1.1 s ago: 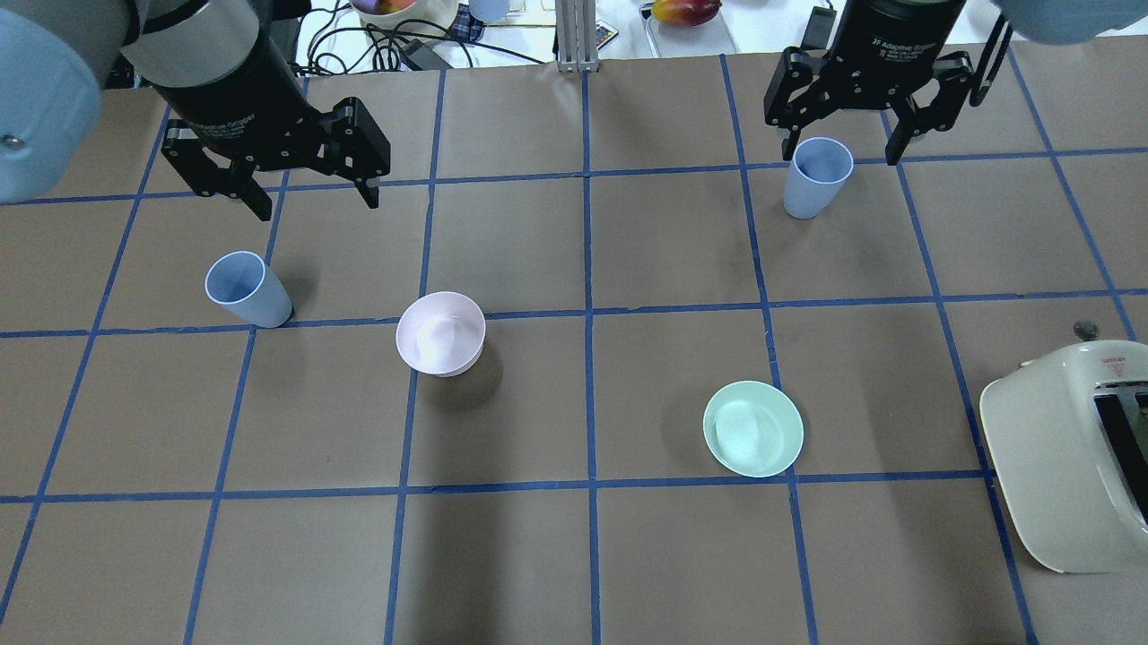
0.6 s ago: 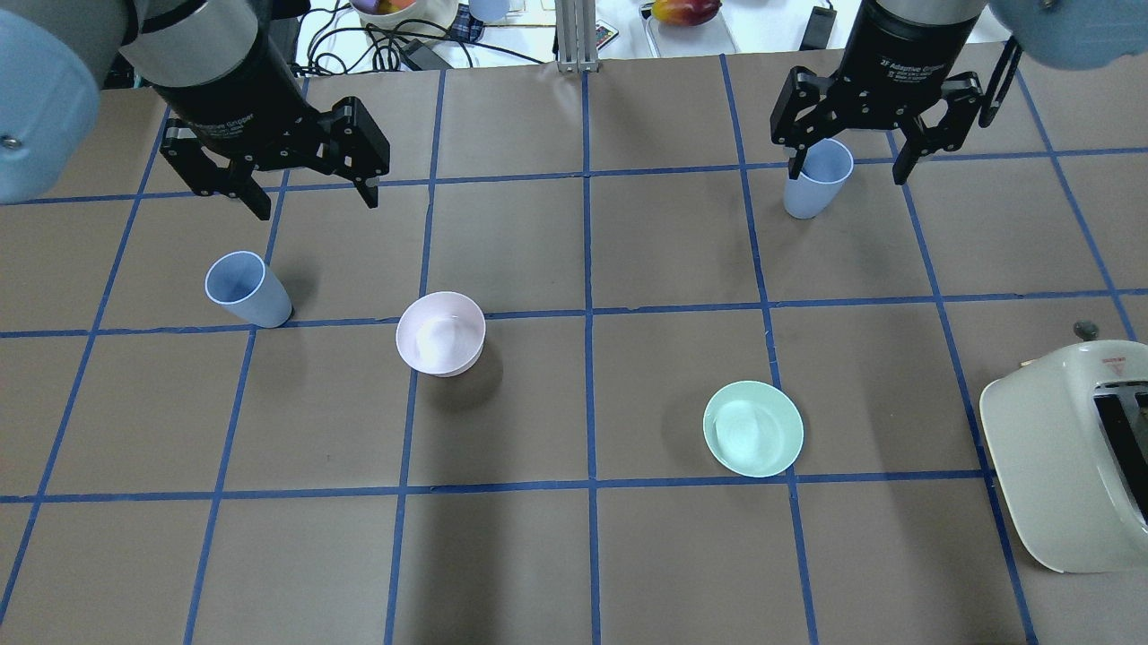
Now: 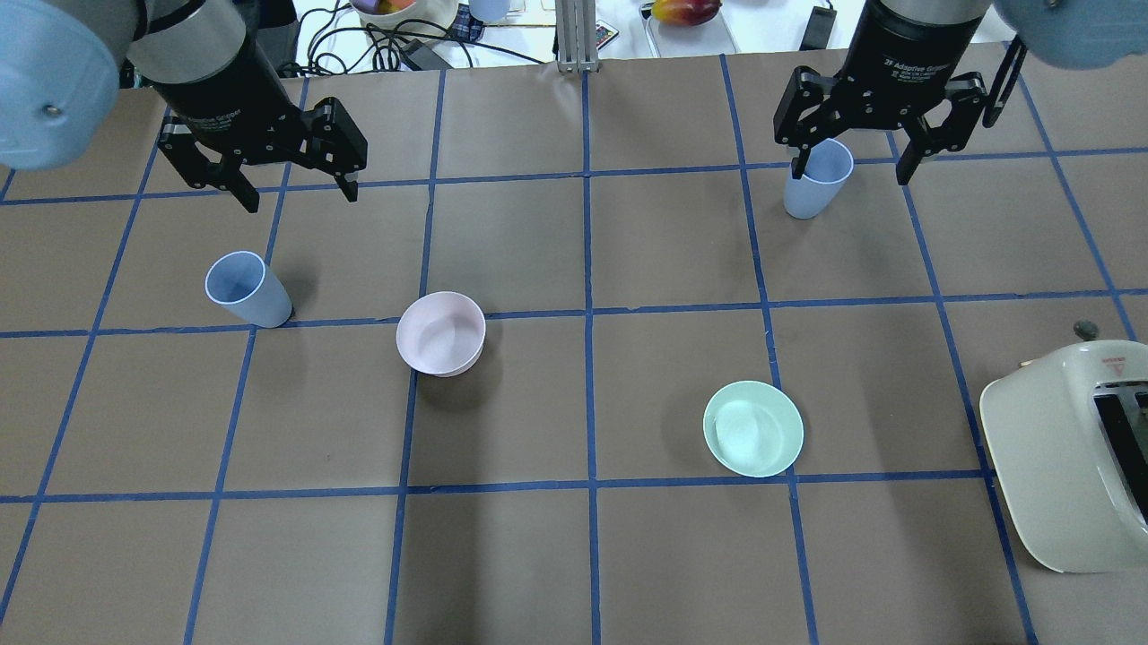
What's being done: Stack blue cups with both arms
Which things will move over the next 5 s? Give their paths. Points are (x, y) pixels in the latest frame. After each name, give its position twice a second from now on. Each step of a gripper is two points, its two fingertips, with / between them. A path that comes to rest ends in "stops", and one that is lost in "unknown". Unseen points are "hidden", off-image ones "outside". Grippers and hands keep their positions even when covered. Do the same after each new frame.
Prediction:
blue cup: (249, 290) (249, 290) (249, 290) (249, 290) (288, 262) (397, 219) (537, 297) (586, 371) (595, 397) stops
blue cup: (816, 177) (816, 177) (816, 177) (816, 177) (816, 177) (816, 177) (816, 177) (816, 177) (801, 177) (775, 177) (698, 242)
robot's left gripper: (258, 206)/(348, 195) (223, 215)/(295, 210) (227, 280)/(292, 279) (249, 296)/(280, 295) (293, 232)/(297, 232) (415, 191)/(418, 191) (577, 269)/(580, 269) (603, 373)/(611, 372) (547, 297)/(599, 277) (366, 191)/(455, 159) (305, 215)/(399, 195)
robot's right gripper: (799, 173)/(894, 179) (803, 173)/(898, 179) (814, 167)/(907, 174) (812, 135)/(893, 140) (827, 147)/(898, 149) (826, 158)/(892, 160) (820, 163)/(883, 166) (829, 177)/(863, 178) (847, 173)/(850, 174) (816, 172)/(820, 172) (727, 243)/(731, 243)

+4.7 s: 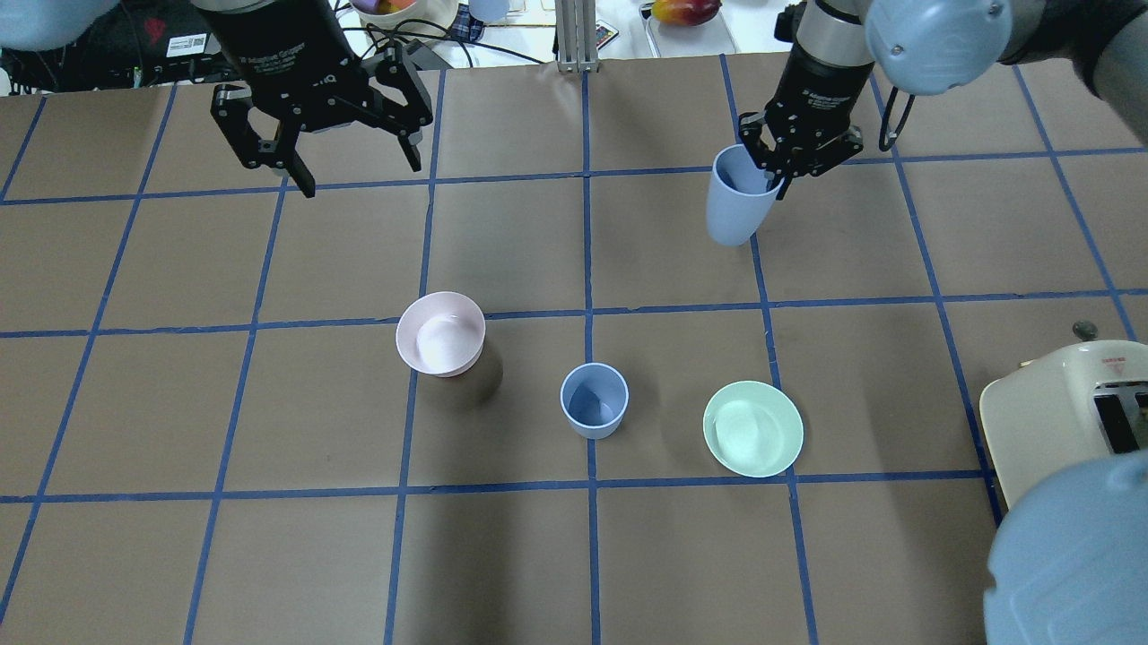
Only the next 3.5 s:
blue cup: (741, 193) (668, 276) (608, 339) (597, 357) (594, 364) (599, 384) stops
robot's left gripper: (319, 192)/(414, 167) (302, 223)/(395, 209) (303, 208)/(395, 197) stops
robot's right gripper: (772, 195)/(776, 196) (701, 276)/(706, 276) (644, 337)/(648, 338) (631, 356)/(635, 357) (627, 363)/(631, 364) (622, 364)/(637, 367) (618, 319)/(681, 333) (716, 213)/(798, 222)

